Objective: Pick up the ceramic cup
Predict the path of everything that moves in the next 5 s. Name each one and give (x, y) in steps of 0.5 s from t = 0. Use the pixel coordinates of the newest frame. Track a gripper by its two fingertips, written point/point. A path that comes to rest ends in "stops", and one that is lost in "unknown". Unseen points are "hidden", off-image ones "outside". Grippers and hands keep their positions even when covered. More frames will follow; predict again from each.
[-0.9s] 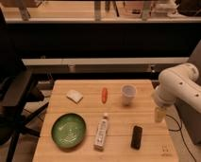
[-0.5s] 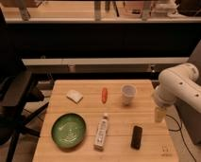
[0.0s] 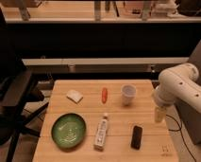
robot's right gripper: (156, 120)/(150, 97) (156, 120)/(150, 97) (156, 120)/(150, 97) (153, 116)/(146, 94) (151, 113)/(143, 92) (150, 112)/(141, 91) (150, 111)/(139, 91) (148, 110)/(137, 92) (146, 110)/(134, 92) (144, 110)/(132, 93) (143, 111)/(131, 94)

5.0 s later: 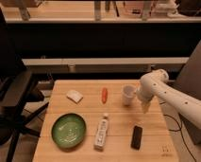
translucent plastic cup: (129, 95) (130, 95) (131, 95) (133, 98) (135, 100) (137, 101) (137, 101) (137, 101) (136, 101) stops
robot's right gripper: (143, 111)/(131, 94) (144, 112)/(131, 96) (142, 112)/(133, 99) (139, 108)/(136, 104) (141, 104)/(140, 103) (141, 103)/(140, 102) (142, 103)/(141, 102) (142, 102)/(141, 101) (141, 102)/(140, 101) stops

